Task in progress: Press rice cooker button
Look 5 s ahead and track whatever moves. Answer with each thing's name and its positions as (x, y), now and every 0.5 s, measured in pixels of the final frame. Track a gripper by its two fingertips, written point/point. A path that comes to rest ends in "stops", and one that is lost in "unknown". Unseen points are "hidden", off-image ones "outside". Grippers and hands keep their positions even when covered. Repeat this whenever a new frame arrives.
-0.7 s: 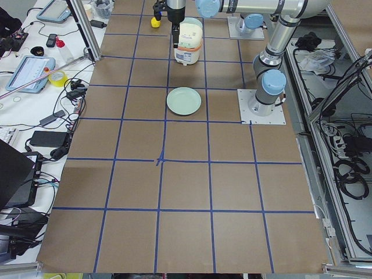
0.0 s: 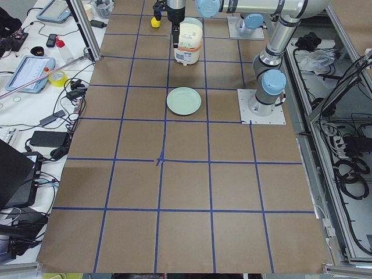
right gripper: (176, 12)/(176, 11) (176, 12)/(176, 11) (177, 12)/(177, 11) (178, 12)/(178, 12) (180, 13)/(180, 12) (182, 15)/(182, 15) (186, 19)/(186, 18) (188, 22)/(188, 22) stops

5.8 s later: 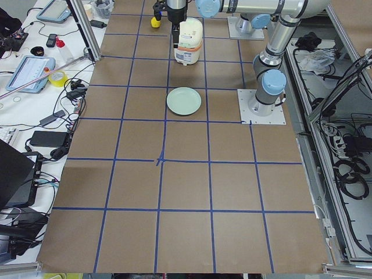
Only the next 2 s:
right gripper: (185, 19)/(185, 18) (183, 16)/(183, 15) (181, 13)/(181, 12) (179, 12)/(179, 11) (178, 11)/(178, 11)

